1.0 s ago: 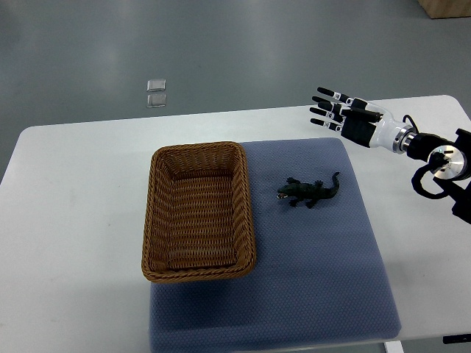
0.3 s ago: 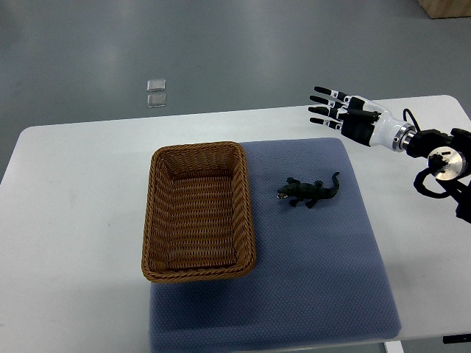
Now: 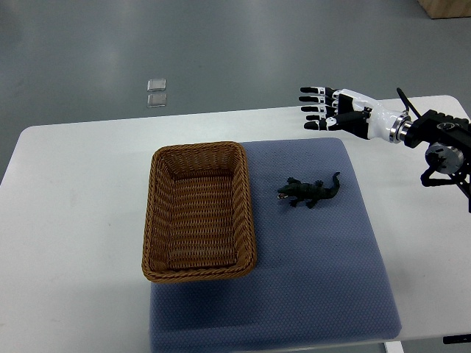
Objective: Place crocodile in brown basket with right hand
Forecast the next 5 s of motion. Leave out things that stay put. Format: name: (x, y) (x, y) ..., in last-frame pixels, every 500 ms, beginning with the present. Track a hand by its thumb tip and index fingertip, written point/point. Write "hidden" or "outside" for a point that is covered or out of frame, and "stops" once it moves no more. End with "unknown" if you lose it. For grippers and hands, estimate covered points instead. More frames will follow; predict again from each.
dark green toy crocodile: (309, 191) (309, 191) (309, 191) (309, 191) (309, 191) (309, 191) (309, 192) (306, 187) (302, 179) (298, 171) (284, 158)
white and black robot hand: (324, 124)/(305, 126) (308, 166)/(291, 129) (326, 188)/(279, 160) (326, 196)/(280, 168) (327, 203)/(280, 177) (326, 205)/(282, 181) (324, 203)/(286, 183) (322, 195)/(287, 180) (318, 185)/(286, 174) (315, 177)/(283, 167) (303, 166)/(270, 154)

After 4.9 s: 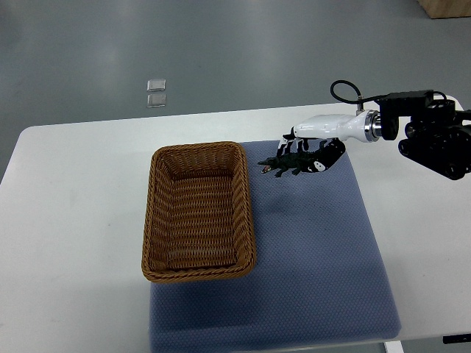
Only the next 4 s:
dark green toy crocodile: (292, 160) (256, 149) (200, 163) (179, 189) (194, 206) (208, 215) stops
white and black robot hand: (310, 168)/(278, 157) (276, 157)/(241, 145) (223, 169)/(185, 157) (201, 195)/(163, 184) (214, 200)/(171, 181) (232, 185)/(188, 154) (253, 134)/(241, 109) (298, 110)/(286, 104) (332, 105)/(311, 111)

